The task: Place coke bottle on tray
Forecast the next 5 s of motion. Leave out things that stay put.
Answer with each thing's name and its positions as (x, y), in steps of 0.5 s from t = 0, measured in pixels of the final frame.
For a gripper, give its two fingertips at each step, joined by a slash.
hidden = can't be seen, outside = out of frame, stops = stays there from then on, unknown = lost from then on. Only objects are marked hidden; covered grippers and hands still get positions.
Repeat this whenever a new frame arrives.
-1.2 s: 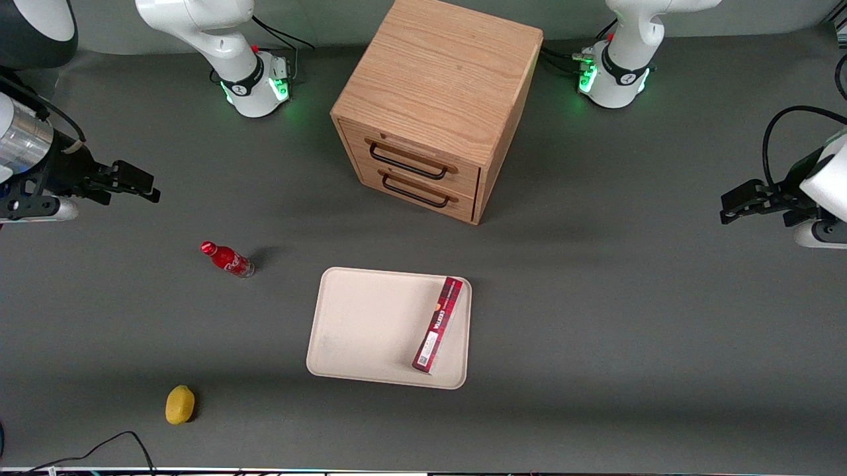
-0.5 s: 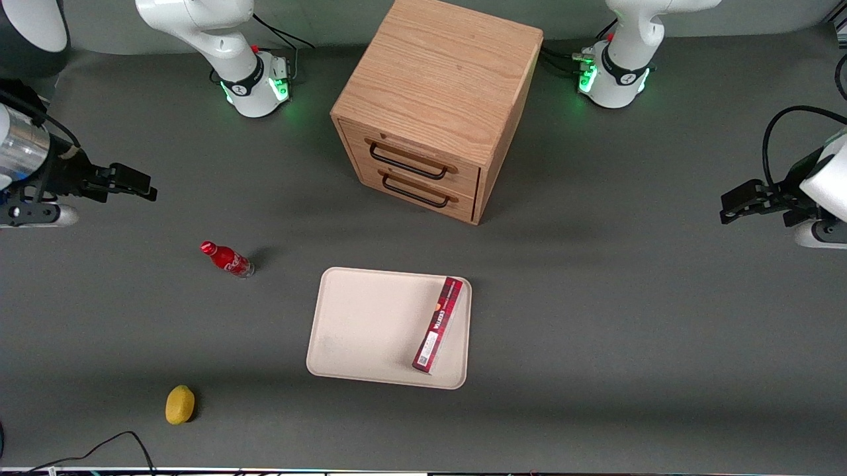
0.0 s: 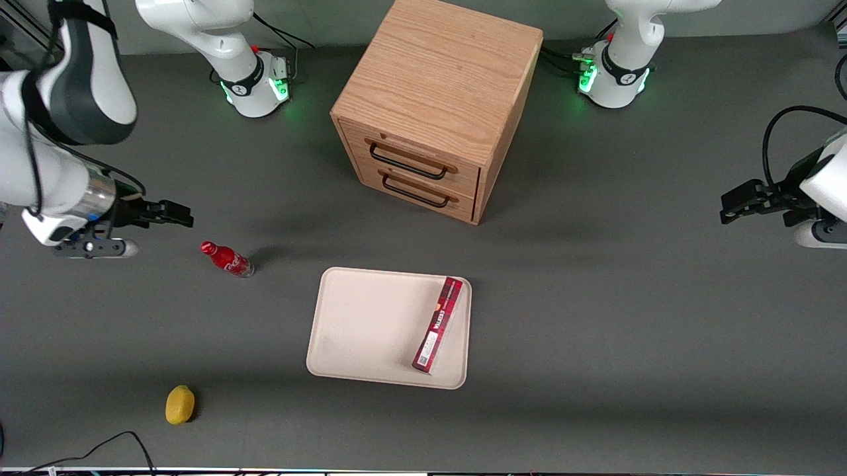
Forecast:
red coke bottle: (229, 260) (229, 260) (229, 260) (229, 260) (225, 256) (188, 232) (206, 254) (264, 299) (314, 333) (319, 340) (319, 340)
gripper: (150, 224)/(191, 223) (181, 244)/(218, 243) (187, 254)/(221, 252) (194, 251)/(225, 249) (204, 250)/(216, 249) (154, 222)/(169, 221) (122, 230)/(139, 231) (250, 293)/(266, 295) (295, 326)/(309, 329) (295, 330)/(316, 336) (269, 311)/(310, 322)

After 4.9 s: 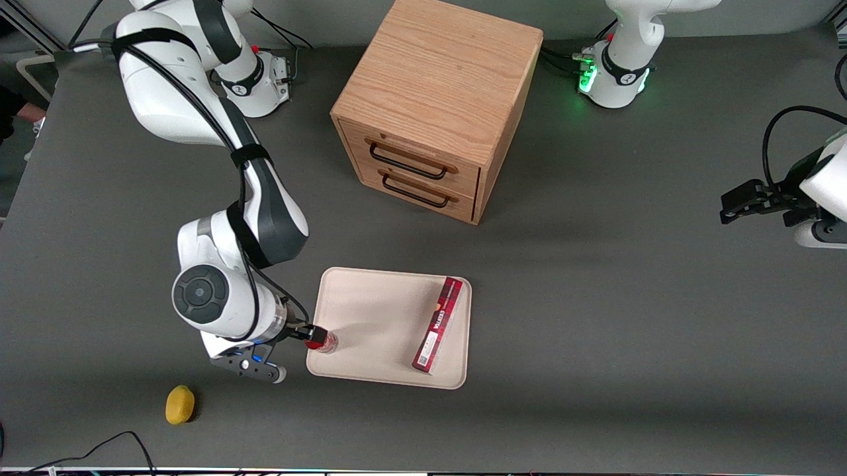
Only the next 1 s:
gripper: (279, 324)/(318, 336) (206, 248)/(250, 253) (125, 166)/(171, 164)

